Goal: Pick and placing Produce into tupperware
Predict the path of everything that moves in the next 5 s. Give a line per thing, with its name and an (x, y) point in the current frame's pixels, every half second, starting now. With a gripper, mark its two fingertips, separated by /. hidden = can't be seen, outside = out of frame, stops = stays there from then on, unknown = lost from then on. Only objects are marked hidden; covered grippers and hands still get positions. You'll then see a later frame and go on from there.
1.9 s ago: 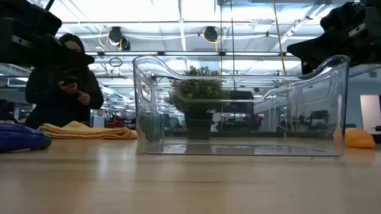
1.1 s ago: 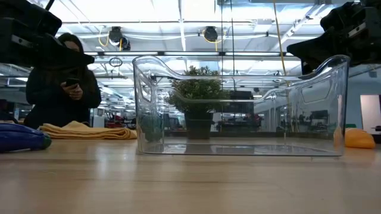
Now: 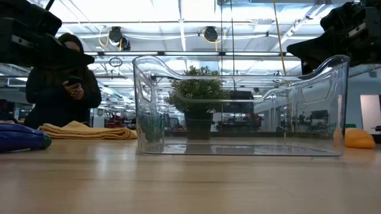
robot's left gripper: (93, 60)/(91, 59) (94, 54)/(92, 53) (97, 40)/(96, 39) (98, 52)/(98, 51) (101, 52)/(100, 51) (110, 34)/(110, 34) (125, 39)/(125, 39) (145, 52)/(145, 52) (164, 54)/(164, 54) (173, 56)/(173, 55) (156, 86)/(156, 86)

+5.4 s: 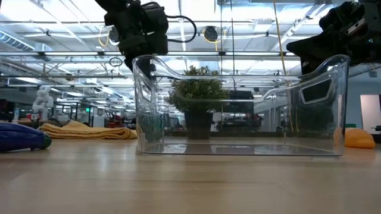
green toy watermelon: (151, 128) (151, 128) (151, 128) (151, 128) (151, 128) (151, 128) (151, 128) (151, 128) (151, 128) (152, 120) (155, 105)
robot's left gripper: (154, 92)/(153, 91) (156, 94)/(151, 89) (153, 110)/(146, 106) (155, 114)/(148, 111) (158, 116)/(152, 115) (156, 120)/(150, 119) (155, 127)/(149, 126) (154, 131)/(148, 131) (156, 131)/(151, 131) (154, 122)/(149, 124) (158, 108)/(151, 108)

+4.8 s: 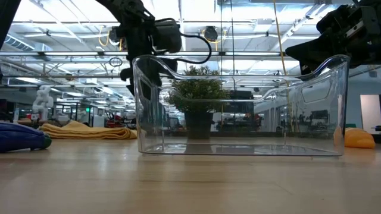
green toy watermelon: (152, 114) (161, 92) (167, 66) (162, 24) hidden hidden hidden hidden hidden (112, 19) (107, 24)
robot's left gripper: (156, 115)/(150, 115) (166, 94)/(160, 93) (171, 69)/(165, 66) (162, 20)/(155, 11) outside outside outside (124, 5)/outside (122, 15)/outside (114, 22)/(100, 7) (111, 35)/(96, 23)

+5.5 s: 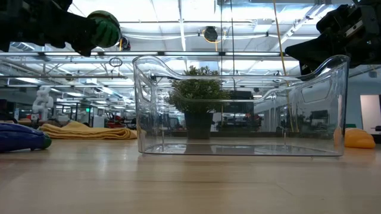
green toy watermelon: (102, 29) (105, 27) (118, 14) (146, 17) (168, 26) (180, 24) (198, 19) (213, 39) (201, 59) (199, 75) (198, 82)
robot's left gripper: (110, 34)/(94, 22) (113, 33)/(99, 19) (127, 19)/(112, 3) (154, 23)/(142, 6) (175, 34)/(166, 18) (185, 32)/(178, 16) (202, 29)/(195, 12) (215, 49)/(208, 32) (204, 66)/(197, 51) (199, 83)/(196, 74) (202, 89)/(200, 81)

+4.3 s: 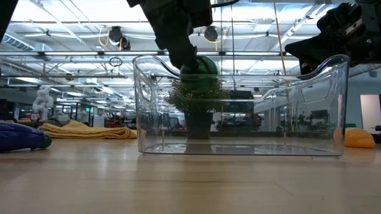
green toy watermelon: (199, 75) (198, 75) (197, 92) (196, 108) (196, 115) (194, 122) (193, 125) stops
clear plastic bin: (240, 110) (240, 110) (240, 110) (240, 110) (240, 110) (229, 110) (224, 110) stops
robot's left gripper: (201, 80)/(197, 69) (200, 82)/(197, 73) (202, 101)/(200, 96) (198, 110)/(195, 107) (198, 117)/(195, 114) (195, 128)/(190, 127) (195, 128)/(190, 127) (196, 128)/(188, 127) (197, 128)/(188, 125) (197, 124)/(187, 121) (196, 100)/(186, 99)

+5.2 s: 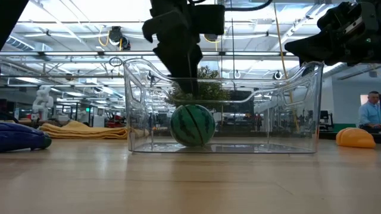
robot's left gripper: (198, 93)/(191, 92) (194, 92)/(194, 92) (196, 48)/(196, 48) outside outside outside (129, 6)/(129, 6) (120, 11)/(120, 11) (105, 13)/(105, 13) (97, 23)/(97, 23) (97, 25)/(97, 25)

